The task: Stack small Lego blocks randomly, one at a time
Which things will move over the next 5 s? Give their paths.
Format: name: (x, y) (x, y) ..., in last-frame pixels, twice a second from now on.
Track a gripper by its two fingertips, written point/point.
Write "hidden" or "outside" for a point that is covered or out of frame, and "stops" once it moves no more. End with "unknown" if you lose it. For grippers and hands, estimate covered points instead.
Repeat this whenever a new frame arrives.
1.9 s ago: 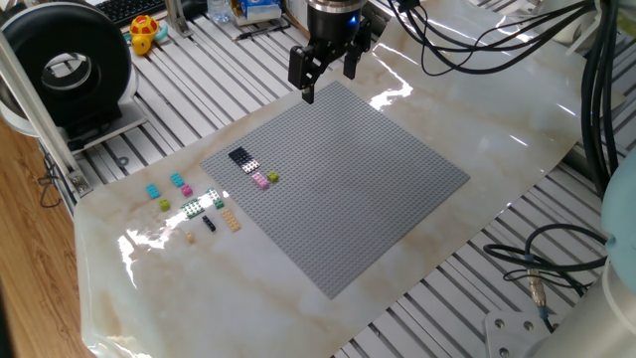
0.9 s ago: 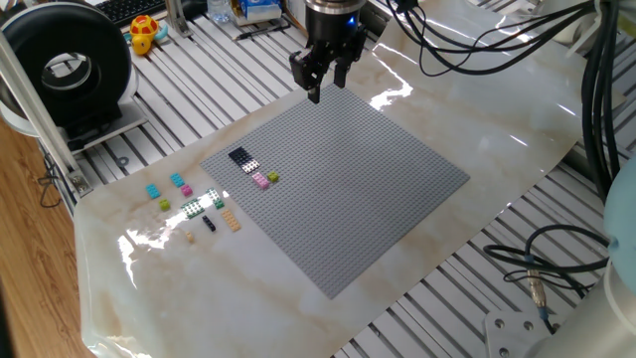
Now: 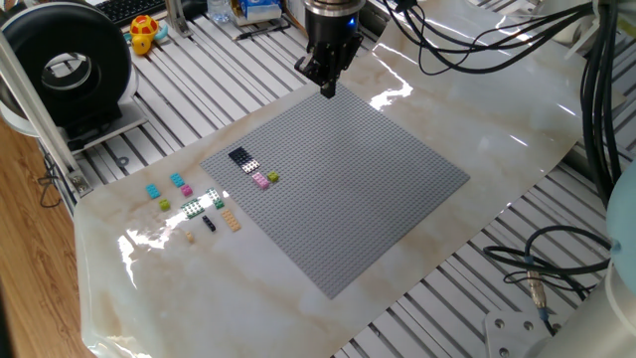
gripper: (326, 94)/(327, 94) (322, 96)/(323, 96) (302, 99)/(303, 98) (287, 114)/(289, 113) (269, 130)/(278, 123) (258, 140)/(269, 133) (239, 153)/(253, 145) (234, 157)/(248, 149) (216, 170)/(232, 162) (207, 179)/(223, 170) (198, 189)/(213, 181)

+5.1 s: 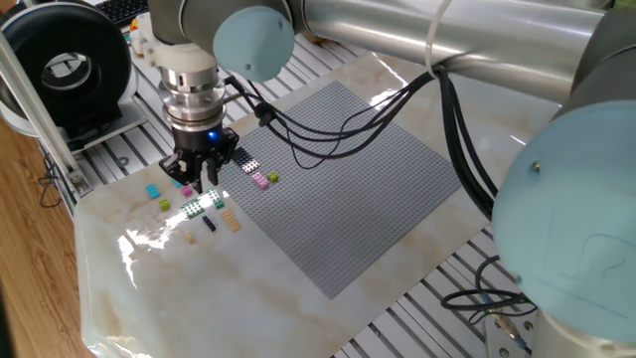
gripper: (197, 189)/(213, 181) (191, 196)/(205, 189) (190, 203)/(203, 197) (182, 215)/(196, 210) (183, 223)/(196, 218) (183, 231)/(195, 226) (182, 235)/(195, 230) (183, 236)/(195, 231) (183, 236)/(195, 231) (186, 236)/(193, 233) (191, 233)/(191, 233)

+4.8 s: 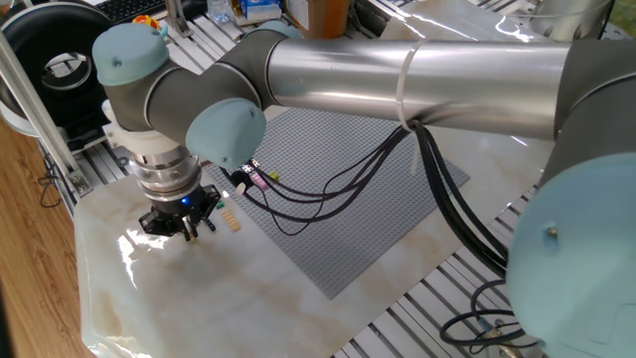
small tan Lego brick: (191, 237) (197, 226) (203, 215) (212, 203) (232, 190) (252, 176) (259, 169) (266, 161) (272, 158) (278, 158) (280, 160)
gripper: (191, 234)/(191, 234) (189, 230)/(190, 230) (193, 217)/(193, 217) (208, 201)/(209, 200) (228, 187)/(229, 187) (249, 174)/(250, 174) (255, 167)/(255, 166) (266, 158)/(266, 158) (271, 155)/(272, 155) (277, 157)/(277, 157) (279, 158)/(279, 158)

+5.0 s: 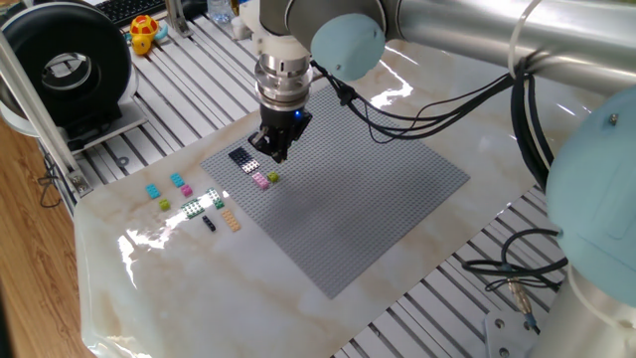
small tan Lego brick: (280, 160) (280, 163) (279, 165) (280, 167) (280, 167) (280, 168) (281, 169) stops

